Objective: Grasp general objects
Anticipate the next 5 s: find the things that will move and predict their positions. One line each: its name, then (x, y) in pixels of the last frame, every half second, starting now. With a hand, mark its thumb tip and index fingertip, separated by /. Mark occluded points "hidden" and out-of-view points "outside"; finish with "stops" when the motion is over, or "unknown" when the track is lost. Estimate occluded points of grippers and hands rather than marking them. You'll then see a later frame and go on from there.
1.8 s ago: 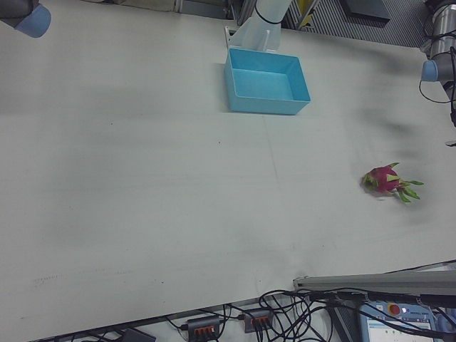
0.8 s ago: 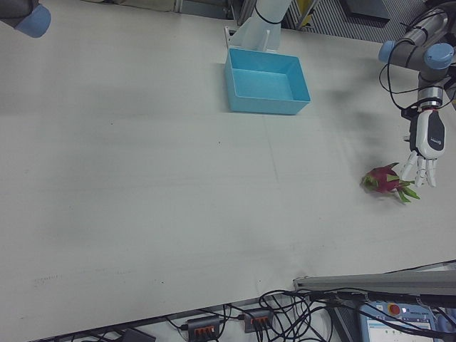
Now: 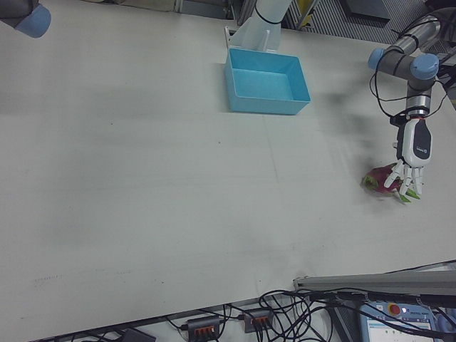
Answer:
pink dragon fruit: (388, 181) (388, 181) (388, 181) (388, 181) (388, 181) (389, 181) (390, 181) (391, 179) (392, 177) (381, 164) (351, 134)
white five-fingered robot hand: (394, 145)/(386, 186) (391, 150)/(382, 187) (388, 155)/(377, 188) (385, 160)/(373, 189) (385, 161)/(374, 187) (386, 163)/(376, 184) (387, 165)/(376, 182) (389, 165)/(377, 177) (391, 162)/(379, 174) (382, 149)/(370, 158) (356, 122)/(345, 123)

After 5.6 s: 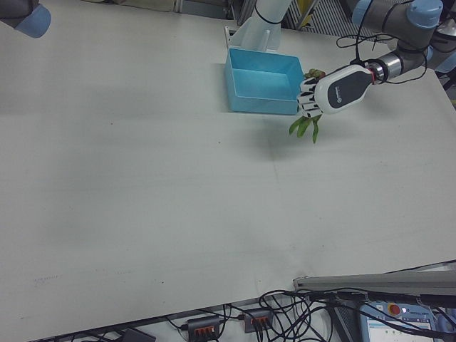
pink dragon fruit: (313, 98) (304, 81) (295, 65) (287, 49) (281, 55) (276, 65) (271, 74) stops
white five-fingered robot hand: (324, 87)/(313, 80) (315, 72)/(307, 62) (307, 57)/(300, 45) (298, 42)/(294, 28) (301, 44)/(296, 29) (305, 49)/(300, 32) (310, 53)/(303, 36) (340, 92)/(336, 81) (376, 138)/(377, 137) (408, 158)/(414, 175) (434, 175)/(445, 205)

